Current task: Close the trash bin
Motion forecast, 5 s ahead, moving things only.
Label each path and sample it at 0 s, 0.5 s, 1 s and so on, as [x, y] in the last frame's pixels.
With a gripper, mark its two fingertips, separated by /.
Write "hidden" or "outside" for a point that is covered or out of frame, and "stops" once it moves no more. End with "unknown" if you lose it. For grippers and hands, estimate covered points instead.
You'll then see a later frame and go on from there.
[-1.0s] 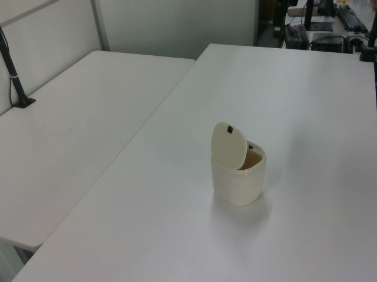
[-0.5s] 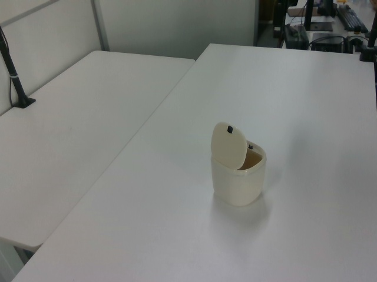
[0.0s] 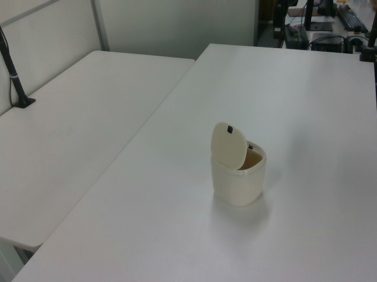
cream trash bin lid: [229, 146] [229, 146] [229, 146] [229, 146] [229, 146] [229, 146] [229, 146] [234, 147] [238, 151] [238, 154] [239, 155]
gripper: [281, 29]/[277, 39] [278, 37]/[278, 38] [262, 57]/[262, 57] [239, 79]/[239, 79] [221, 108]/[222, 108] [221, 128]/[221, 128] [221, 132]/[221, 132] [234, 132]/[234, 132] [243, 144]/[243, 144] [242, 147]/[242, 147] [242, 148]/[242, 148]

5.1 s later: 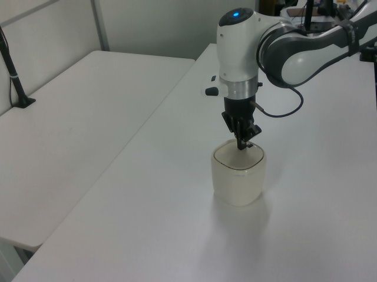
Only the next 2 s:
gripper: [242, 148]/[242, 148] [241, 147]/[241, 147] [248, 93]/[248, 93] [274, 49]/[274, 50] [279, 38]/[278, 46]

